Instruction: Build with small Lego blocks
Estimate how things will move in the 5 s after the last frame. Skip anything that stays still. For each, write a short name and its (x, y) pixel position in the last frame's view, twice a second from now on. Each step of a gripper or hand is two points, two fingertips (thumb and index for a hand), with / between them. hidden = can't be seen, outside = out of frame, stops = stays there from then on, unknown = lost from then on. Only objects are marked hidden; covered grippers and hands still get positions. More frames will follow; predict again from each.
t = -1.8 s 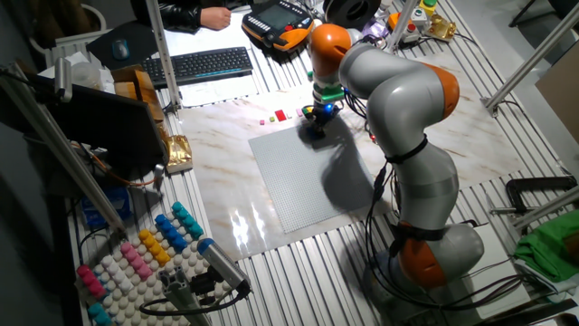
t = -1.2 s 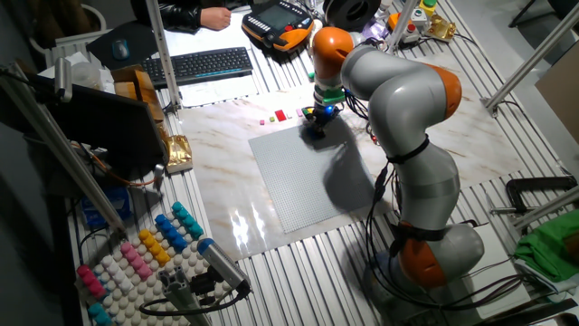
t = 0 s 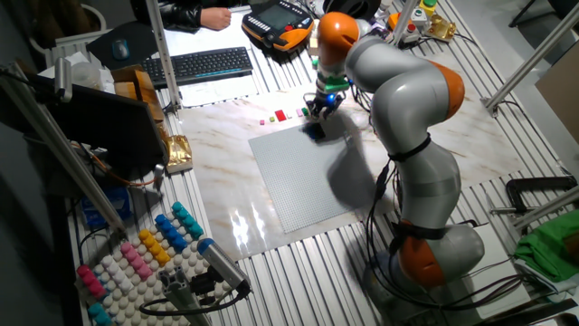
black robot gripper: (314, 117)/(326, 117) (316, 111)/(327, 111) (316, 111)/(327, 111) (316, 111)/(327, 111) (315, 112)/(326, 112) (312, 114)/(323, 114) (310, 115)/(320, 116) (308, 113)/(318, 114) stops

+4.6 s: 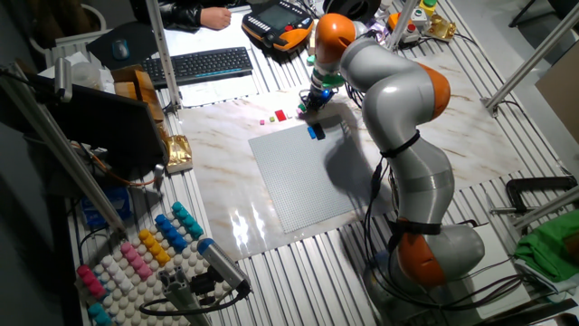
yellow Lego brick: (309, 110) (312, 116) (315, 122) (315, 125) stops
black robot gripper: (307, 110)/(313, 110) (309, 116)/(316, 116) (312, 122)/(318, 122) (313, 126)/(319, 125) stops

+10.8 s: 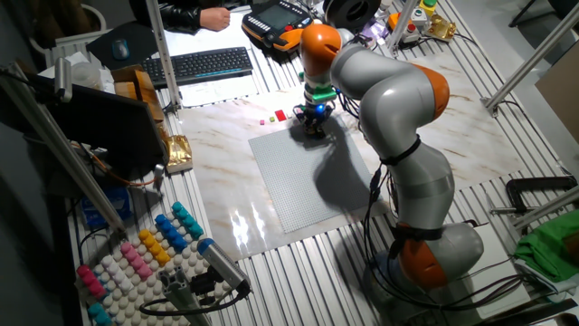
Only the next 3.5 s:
black robot gripper: (306, 128)/(318, 126) (307, 126)/(319, 124) (307, 126)/(320, 124) (307, 127)/(320, 125) (308, 127)/(320, 125) (309, 124)/(321, 123) (316, 117)/(327, 116) (326, 111)/(337, 110)
human hand: (229, 14)/(225, 18) (229, 14)/(225, 18) (229, 14)/(225, 18) (229, 14)/(225, 18) (229, 14)/(225, 18) (229, 14)/(226, 18) (229, 17)/(226, 23) (228, 29)/(224, 36)

